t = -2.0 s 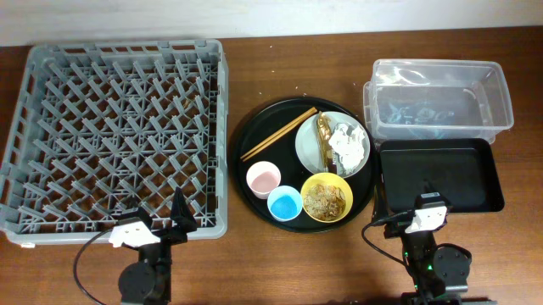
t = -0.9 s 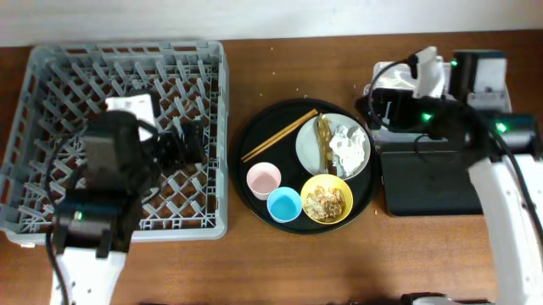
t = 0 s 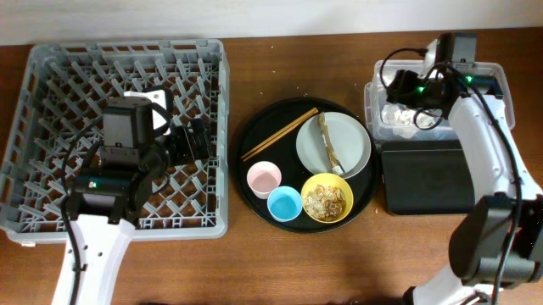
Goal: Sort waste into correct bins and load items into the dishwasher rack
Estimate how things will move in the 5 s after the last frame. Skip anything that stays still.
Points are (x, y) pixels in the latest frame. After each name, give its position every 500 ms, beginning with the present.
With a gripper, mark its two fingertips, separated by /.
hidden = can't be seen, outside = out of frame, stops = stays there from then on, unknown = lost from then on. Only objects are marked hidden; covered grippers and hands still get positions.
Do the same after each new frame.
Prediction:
gold wrapper: (328, 144) (330, 146) hidden hidden (408, 94) (408, 94) hidden (408, 94) (408, 94) (408, 94) hidden
blue cup: (284, 203) (284, 203) (284, 203) (282, 181) (274, 158) (240, 141) (206, 155) (119, 205) (95, 203) (95, 203) hidden
pink cup: (264, 180) (264, 180) (264, 180) (264, 182) (265, 184) (265, 184) (265, 184) (265, 184) (265, 178) (272, 136) (265, 137)
left gripper: (206, 121)/(211, 155) (206, 121)/(211, 155) (206, 121)/(211, 155) (199, 121)/(204, 150) (199, 123)/(202, 145) (233, 137)/(233, 143) (207, 147)/(202, 162) (119, 176)/(103, 212) (117, 133)/(125, 150) (170, 113)/(161, 129) (269, 133)/(269, 140)
right gripper: (392, 88)/(397, 103) (327, 154)/(343, 154) (384, 91)/(393, 107) (337, 125)/(344, 137) (292, 151)/(296, 159) (262, 126)/(267, 136) (270, 120)/(280, 140) (289, 133)/(298, 155) (274, 166)/(280, 177) (292, 125)/(297, 130) (287, 112)/(288, 122)

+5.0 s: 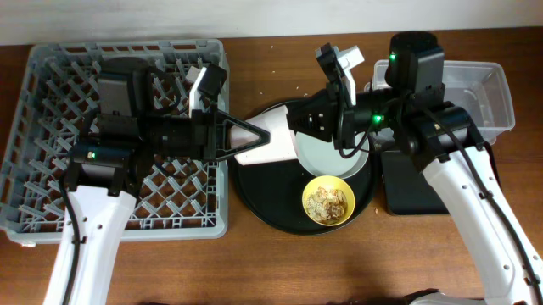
blue cup: hidden (95, 203) (95, 203) (95, 203) (96, 205) (103, 212) (107, 216) stops
pink cup: (265, 137) (173, 151) (165, 170) (158, 190) (152, 205) stops
yellow bowl: (328, 201) (328, 201) (328, 201) (328, 201) (328, 201) (329, 201) (341, 194) (372, 175) (402, 156) (388, 158) (344, 175)
food scraps: (327, 205) (327, 205) (327, 205) (327, 205) (327, 205) (327, 206) (341, 203) (374, 194) (407, 184) (421, 180) (420, 178)
left gripper: (269, 133)/(269, 140) (175, 142)/(178, 151) (144, 150)/(142, 165) (114, 158)/(107, 180) (104, 162)/(93, 187) (175, 148)/(171, 162) (217, 140)/(217, 147) (217, 140)/(217, 147) (217, 140)/(217, 147) (215, 136)/(215, 144) (211, 130)/(211, 137)
right gripper: (287, 112)/(288, 122) (297, 133)/(304, 141) (298, 141)/(305, 152) (299, 148)/(306, 164) (301, 160)/(308, 176) (301, 190)/(312, 194) (318, 198)/(329, 196) (357, 174)/(366, 176) (397, 149)/(403, 156) (408, 143)/(413, 155) (401, 148)/(406, 167)

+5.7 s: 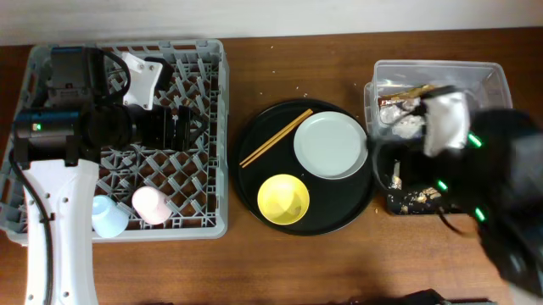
yellow bowl: (283, 199) (283, 199) (283, 199) (286, 200) (289, 201) (290, 202) (292, 201) stops
wooden chopstick: (276, 136) (276, 136) (276, 136) (276, 139) (277, 143) (276, 142) (232, 120) (202, 107) (209, 115) (217, 124) (218, 126)
wooden chopstick: (278, 138) (278, 138) (278, 138) (279, 141) (280, 146) (280, 146) (281, 146) (280, 146) (277, 148) (274, 150) (245, 145)
left gripper: (206, 121)/(206, 128) (206, 121)/(206, 128) (244, 121)/(251, 128) (268, 128)/(281, 136) (266, 138)/(279, 146) (268, 139)/(277, 144) (228, 114)/(233, 116) (207, 104)/(213, 105) (234, 127)/(241, 129) (261, 150)/(270, 153) (240, 139)/(250, 141)
right gripper: (392, 157)/(395, 185) (389, 188)/(436, 176) (384, 188)/(432, 180) stops

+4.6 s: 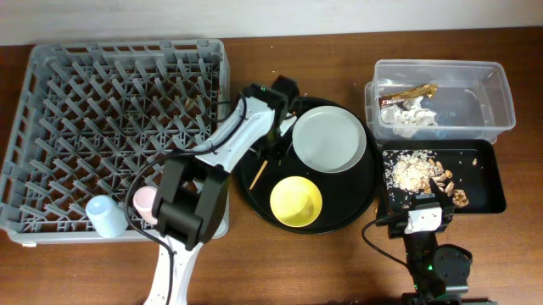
yellow bowl: (296, 202) (296, 202) (296, 202) (296, 202) (290, 190) (196, 148) (150, 132) (172, 147) (183, 164) stops
wooden chopstick: (273, 150) (238, 144) (210, 139) (210, 139) (210, 139) (210, 139) (210, 139) (210, 139) hidden (210, 139) (210, 139)
light grey plate: (329, 139) (329, 139) (329, 139) (329, 139) (329, 139) (329, 139) (329, 139) (329, 139) (329, 139) (277, 117) (164, 100)
left gripper: (266, 154)/(276, 158) (234, 135)/(243, 137) (206, 125)/(213, 132) (219, 146)/(216, 177) (265, 166)/(267, 176) (183, 148)/(191, 151) (142, 137)/(150, 141) (188, 142)/(193, 150) (279, 135)/(277, 150) (255, 130)/(258, 138) (145, 111)/(152, 116)

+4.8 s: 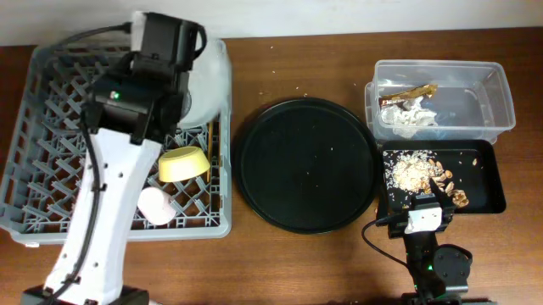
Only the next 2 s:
light grey plate: (199, 83) (129, 117) hidden (132, 133) (132, 133)
left gripper: (182, 103)/(188, 107) (125, 120)/(131, 133) (170, 140)/(181, 166) (98, 198)/(148, 188) (125, 198)/(172, 188)

